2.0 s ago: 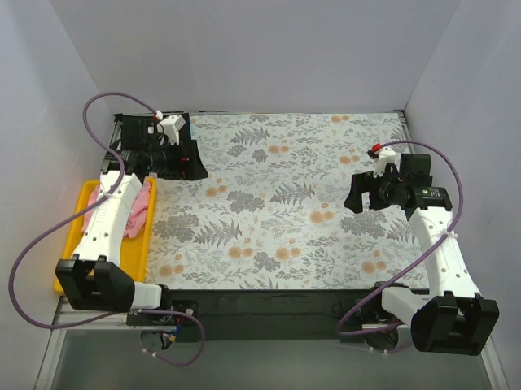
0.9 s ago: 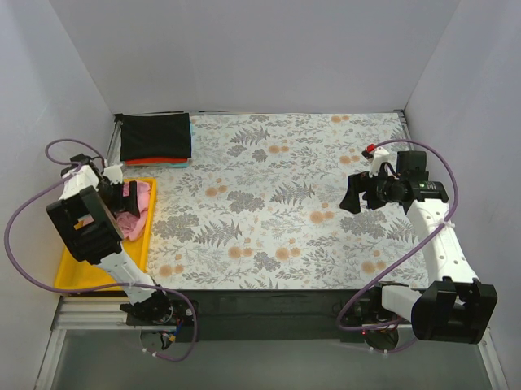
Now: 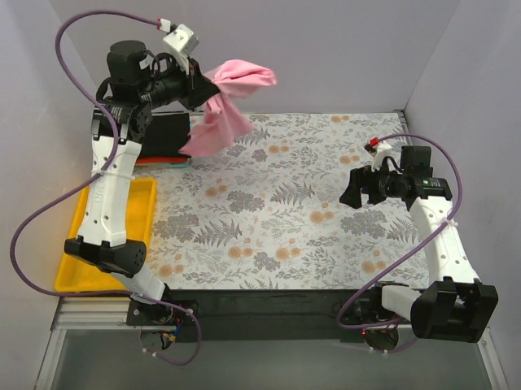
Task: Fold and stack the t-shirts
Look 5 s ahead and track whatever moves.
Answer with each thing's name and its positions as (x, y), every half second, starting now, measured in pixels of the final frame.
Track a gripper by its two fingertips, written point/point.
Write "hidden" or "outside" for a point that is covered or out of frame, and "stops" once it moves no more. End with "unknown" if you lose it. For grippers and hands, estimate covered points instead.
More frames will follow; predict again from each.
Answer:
pink t-shirt: (227, 108) (298, 193) (307, 199) (310, 200) (307, 200) (285, 202) (273, 209) stops
robot's left gripper: (215, 86)/(217, 87) (193, 160)/(214, 168) (220, 178)/(232, 186) (241, 169)/(254, 175) (252, 165)/(253, 165) (211, 197)/(213, 197) (204, 219)/(206, 219) stops
robot's right gripper: (340, 198)/(361, 191) (348, 192)/(370, 183) (357, 206)/(377, 194) (349, 199)/(364, 191) (353, 209)/(364, 202) (339, 183)/(350, 175) (250, 195)/(255, 183) (229, 227)/(233, 214) (221, 226)/(224, 212) (226, 222)/(226, 222) (291, 178)/(291, 178)

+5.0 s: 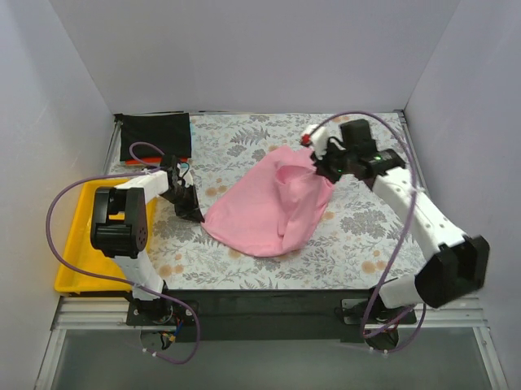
pink t-shirt: (272, 206) (284, 214) stops
robot's left gripper: (202, 221)/(203, 221) (194, 223)/(195, 223) (194, 225)/(195, 225) (191, 217)/(202, 216) (193, 211)/(204, 211) (193, 204)/(205, 204) (194, 201)/(206, 200) (195, 198)/(204, 201) (193, 220)/(193, 229) (199, 229)/(197, 237) (197, 225)/(195, 233)
robot's right gripper: (314, 173)/(314, 173) (372, 252)/(375, 245) (343, 219)/(347, 213) (330, 214)/(336, 208) (322, 207)/(330, 200) (318, 207)/(323, 202) (319, 208)/(321, 206) (321, 202)/(321, 202) (335, 202)/(335, 202) (338, 207)/(338, 207) (340, 207)/(340, 207)

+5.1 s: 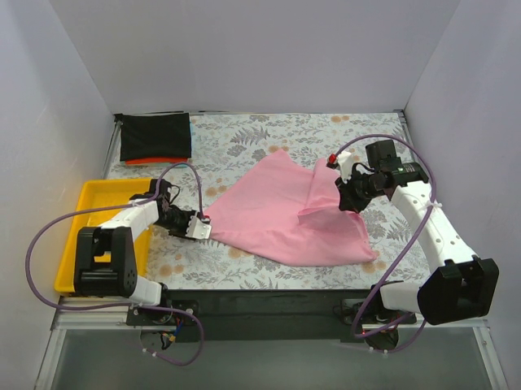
pink t-shirt: (287, 215) (287, 215) (304, 161) (315, 168) (311, 201) (281, 239) (278, 233) (282, 209) (281, 216) (280, 223) (278, 225)
robot's left gripper: (197, 225)/(195, 233) (196, 222)/(196, 224) (192, 139)/(193, 141) (152, 120)/(154, 122) (140, 100)/(143, 101) (186, 158)/(187, 159) (202, 166)/(203, 167) (202, 160)/(203, 161) (200, 162)/(201, 163) (199, 177)/(200, 179) (198, 181)/(198, 182)
robot's right gripper: (340, 207)/(340, 207) (342, 201)/(342, 201) (387, 112)/(387, 112) (488, 100)/(488, 100) (484, 74)/(484, 74) (370, 137)/(370, 137) (349, 139)/(349, 139) (347, 123)/(347, 123) (353, 137)/(353, 137) (353, 156)/(353, 156) (351, 180)/(351, 180)

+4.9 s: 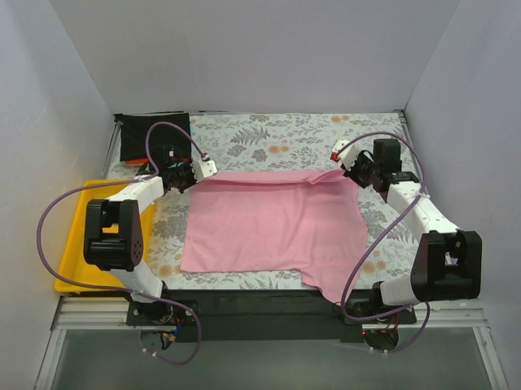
pink t-shirt: (278, 225) (278, 226) (278, 227) (278, 227) (278, 227) (278, 227) (278, 227) (278, 227) (280, 215) stops
robot's left gripper: (197, 178)/(198, 179) (199, 187)/(200, 189) (197, 191)/(197, 193) (197, 198)/(197, 199) (197, 204)/(197, 208) (196, 164)/(201, 174) (199, 174)/(205, 181) (195, 181)/(200, 186) (196, 176)/(197, 177) (192, 157)/(201, 166) (194, 198)/(201, 210)
robot's right gripper: (352, 172)/(352, 172) (351, 184)/(351, 184) (351, 186)/(351, 186) (351, 192)/(351, 192) (350, 203)/(352, 199) (350, 163)/(356, 155) (343, 181)/(347, 176) (346, 181)/(350, 177) (348, 172)/(352, 168) (345, 155)/(358, 141) (353, 245)/(357, 231)

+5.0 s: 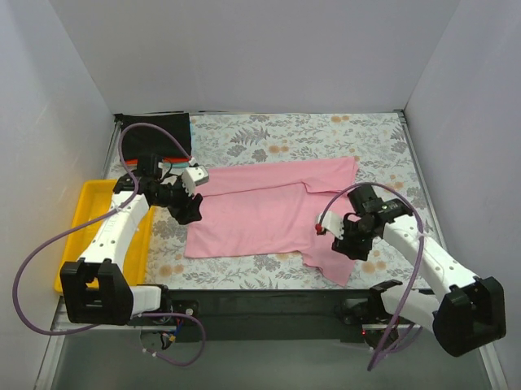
pink t-shirt: (279, 212) (279, 212) (279, 211) (279, 211) (278, 210) (278, 210) (277, 209) (277, 202) (276, 198) stops
robot's left gripper: (195, 206)/(202, 217) (193, 211)/(201, 223) (193, 214)/(199, 226) (192, 240)/(194, 246) (190, 250)/(191, 258) (190, 254)/(190, 256) (190, 243)/(190, 245) (191, 220)/(191, 221) (193, 209)/(193, 211) (190, 207)/(191, 208) (189, 205)/(189, 206)
robot's right gripper: (351, 258)/(353, 243) (354, 277)/(352, 261) (350, 273)/(349, 260) (349, 265)/(349, 265) (346, 254)/(346, 254) (348, 253)/(348, 253) (350, 243)/(350, 243) (355, 214)/(355, 214) (346, 192)/(346, 192) (344, 188)/(344, 188) (343, 181)/(343, 181)

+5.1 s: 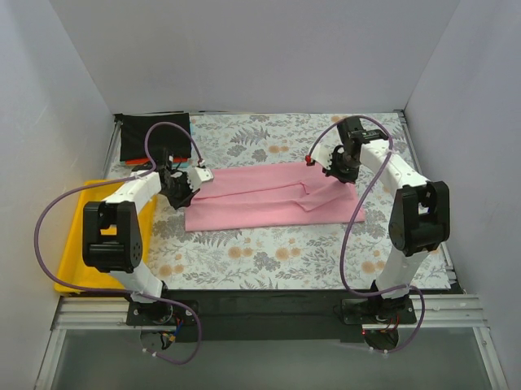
robot's left gripper: (189, 204)/(190, 205) (190, 200)/(190, 201) (190, 198)/(192, 201) (226, 171)/(231, 179) (295, 202)/(299, 210) (302, 201)/(306, 211) (306, 203)/(310, 211) (309, 206)/(310, 210) (308, 200)/(309, 201) (301, 177)/(302, 178) (284, 166)/(289, 169)
robot's right gripper: (343, 182)/(343, 182) (343, 182)/(343, 182) (343, 183)/(343, 183) (350, 171)/(355, 165) (347, 192)/(353, 190) (345, 197)/(351, 196) (345, 201)/(351, 200) (350, 206)/(352, 206) (357, 211)/(357, 211) (358, 211)/(358, 211) (354, 208)/(355, 208)

